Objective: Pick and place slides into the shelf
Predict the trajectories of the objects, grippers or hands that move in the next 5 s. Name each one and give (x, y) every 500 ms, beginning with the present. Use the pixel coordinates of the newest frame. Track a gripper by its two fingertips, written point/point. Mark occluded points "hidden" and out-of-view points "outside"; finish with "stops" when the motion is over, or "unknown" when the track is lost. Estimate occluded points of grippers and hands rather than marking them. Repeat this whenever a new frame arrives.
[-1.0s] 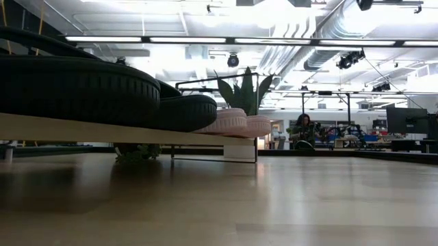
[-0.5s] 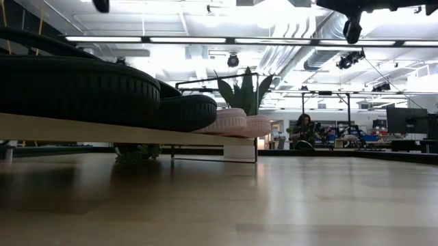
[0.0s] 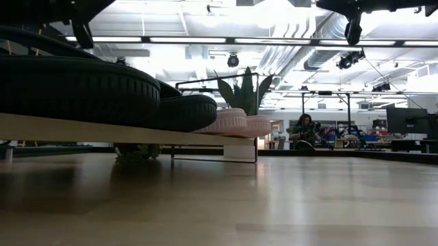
robot's left gripper: outside (109, 10)/(109, 10) (112, 18)/(112, 18) (110, 14)/(110, 14) (115, 40)/(115, 40) (110, 53)/(110, 53) stops
robot's right gripper: (314, 6)/(314, 6) (315, 10)/(315, 10) (315, 12)/(315, 12) (316, 13)/(316, 13) (316, 12)/(316, 12) outside outside outside (333, 1)/(333, 1) (333, 20)/(333, 20) (340, 38)/(340, 38)

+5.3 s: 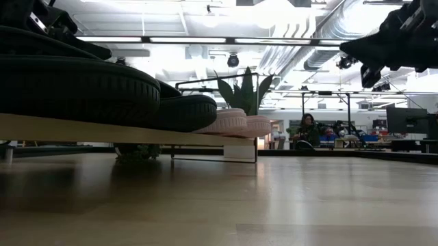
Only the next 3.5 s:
robot's right gripper: (339, 47)/(339, 47) (339, 65)/(339, 65) stops

